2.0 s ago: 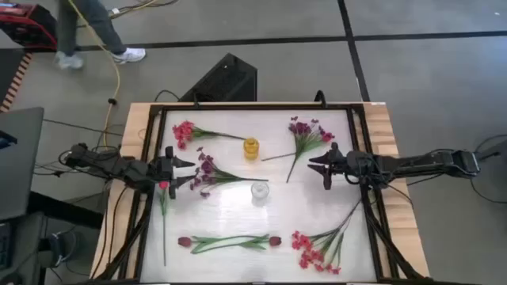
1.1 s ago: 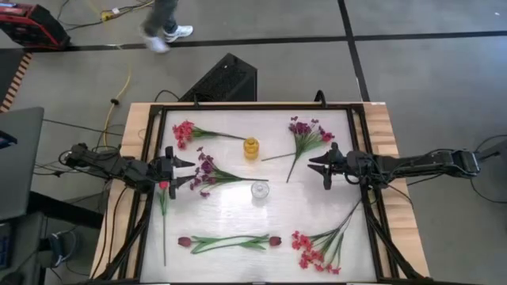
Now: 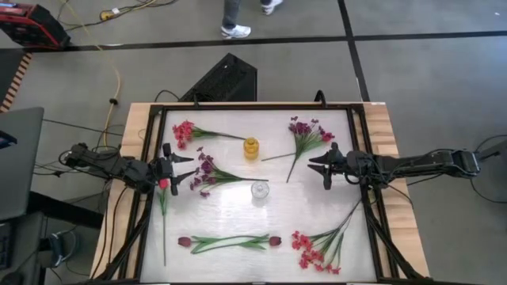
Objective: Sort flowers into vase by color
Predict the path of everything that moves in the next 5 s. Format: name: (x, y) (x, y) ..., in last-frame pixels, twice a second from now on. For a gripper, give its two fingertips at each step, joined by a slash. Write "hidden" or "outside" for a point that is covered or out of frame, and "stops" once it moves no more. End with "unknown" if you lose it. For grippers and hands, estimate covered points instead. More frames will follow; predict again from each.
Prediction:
purple flower bunch: (303, 141) (303, 141) (303, 141) (303, 141) (303, 141) (303, 141) (303, 141) (303, 141) (285, 131) (277, 99) (268, 105)
robot's left gripper: (194, 161)/(196, 172) (194, 159)/(196, 170) (194, 157)/(196, 167) (191, 147)/(194, 155) (205, 144)/(209, 153) (214, 143)/(218, 153) (214, 145)/(218, 155) (214, 144)/(218, 155) (214, 140)/(218, 150) stops
robot's right gripper: (308, 165)/(309, 160) (308, 155)/(310, 150) (307, 153)/(309, 147) (301, 155)/(303, 149) (293, 145)/(296, 140) (295, 154)/(304, 149) (294, 157)/(305, 155) (292, 160)/(303, 158) (297, 147)/(298, 147) (280, 120)/(280, 120) (259, 123)/(259, 123)

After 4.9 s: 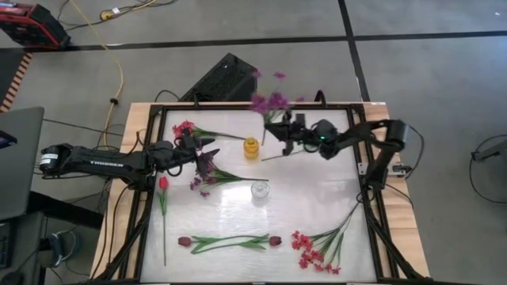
purple flower bunch: (270, 105) (258, 107) (249, 109) (245, 115) (243, 124) stops
purple flower bunch: (218, 174) (218, 174) (218, 174) (218, 174) (218, 174) (218, 174) (218, 174) (218, 174) (218, 174) (217, 174) (215, 189)
robot's left gripper: (215, 140)/(219, 149) (215, 140)/(219, 149) (215, 140)/(219, 148) (214, 140)/(219, 149) (214, 140)/(219, 149) (219, 156)/(221, 166) (227, 169)/(228, 179) (222, 166)/(223, 177) (215, 163)/(217, 174) (216, 163)/(218, 173) (211, 150)/(215, 160)
robot's right gripper: (264, 124)/(264, 124) (252, 124)/(252, 123) (250, 123)/(250, 123) (247, 134)/(248, 128) (266, 144)/(268, 134) (272, 174)/(270, 163) (262, 181)/(262, 169) (242, 182)/(243, 171) (233, 183)/(236, 172) (237, 181)/(239, 175) (234, 191)/(234, 190)

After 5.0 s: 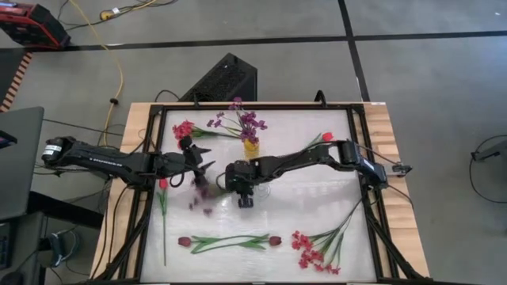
purple flower bunch: (215, 189) (234, 181) (290, 93) (276, 93) (264, 93) (254, 104) (246, 106) (238, 106) stops
robot's left gripper: (211, 150)/(215, 160) (207, 146)/(211, 155) (210, 148)/(214, 158) (211, 151)/(214, 161) (210, 151)/(214, 160) (210, 151)/(214, 161) (210, 152)/(214, 162) (210, 152)/(214, 162) (207, 134)/(213, 143) (193, 105)/(201, 108) (214, 97)/(214, 97)
robot's right gripper: (234, 191)/(234, 190) (248, 174)/(248, 174) (279, 114)/(279, 114) (258, 112)/(258, 111) (256, 113)/(256, 112) (251, 121)/(251, 120) (248, 129)/(252, 123) (263, 135)/(267, 127) (275, 144)/(278, 136) (274, 150)/(276, 142) (273, 150)/(276, 142)

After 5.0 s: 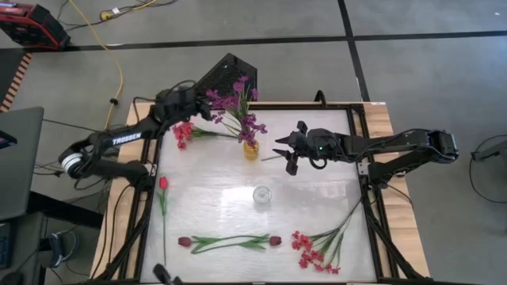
purple flower bunch: (237, 106) (244, 109) (248, 111) stops
dark red tulip: (214, 241) (214, 241) (214, 241) (214, 241) (214, 241) (214, 241) (214, 241) (214, 239) (215, 230) (227, 206) (241, 184)
robot's left gripper: (214, 97)/(214, 97) (237, 101)/(237, 101) (230, 106)/(230, 106) (209, 145)/(209, 145) (211, 203)/(211, 203) (223, 225)/(222, 228) (230, 231)/(227, 241) (224, 230)/(223, 238) (223, 231)/(223, 231) (234, 204)/(234, 204) (257, 184)/(257, 184)
robot's right gripper: (273, 150)/(276, 142) (273, 152)/(276, 144) (274, 153)/(276, 145) (283, 169)/(284, 161) (285, 182)/(285, 173) (284, 188)/(284, 179) (285, 189)/(285, 180) (289, 189)/(289, 180) (290, 189)/(289, 180) (281, 192)/(281, 182) (272, 190)/(273, 182)

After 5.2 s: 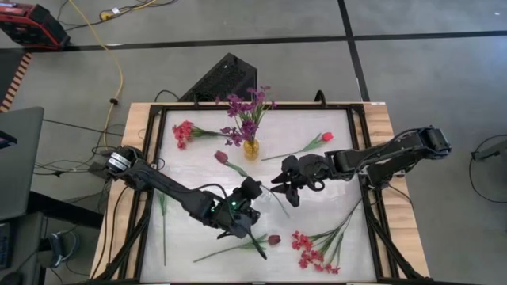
dark red tulip: (247, 177) (249, 176) (251, 175) (253, 169) (254, 163) (256, 156) (264, 150) (268, 173) (253, 177) (252, 179) (247, 177)
robot's left gripper: (260, 181)/(260, 181) (262, 183)/(262, 183) (262, 179)/(262, 179) (261, 176)/(261, 176) (260, 175)/(260, 176) (256, 178)/(255, 181) (257, 193)/(257, 201) (268, 186)/(267, 195) (270, 186)/(270, 194) (270, 185)/(270, 193) (270, 190)/(270, 190)
robot's right gripper: (271, 189)/(272, 182) (268, 186)/(269, 179) (269, 189)/(269, 182) (269, 188)/(269, 184) (269, 186)/(269, 186) (274, 172)/(274, 172) (278, 165)/(278, 165) (276, 185)/(276, 185) (265, 187)/(265, 187) stops

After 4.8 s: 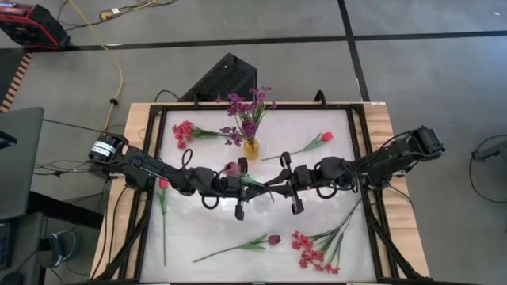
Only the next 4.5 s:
dark red tulip: (249, 180) (245, 174) (245, 176) (255, 167) (261, 154) (260, 151) (258, 165) (250, 152) (248, 148) (249, 145)
robot's left gripper: (270, 189)/(270, 189) (262, 183)/(262, 183) (251, 181)/(251, 181) (272, 177)/(272, 177) (269, 142)/(269, 142) (266, 142)/(266, 142) (261, 159)/(261, 159) (260, 143)/(260, 143) (258, 136)/(258, 136) (257, 135)/(257, 135)
robot's right gripper: (264, 187)/(263, 184) (275, 191)/(272, 179) (300, 183)/(297, 171) (308, 170)/(307, 160) (309, 176)/(308, 166) (309, 177)/(308, 167) stops

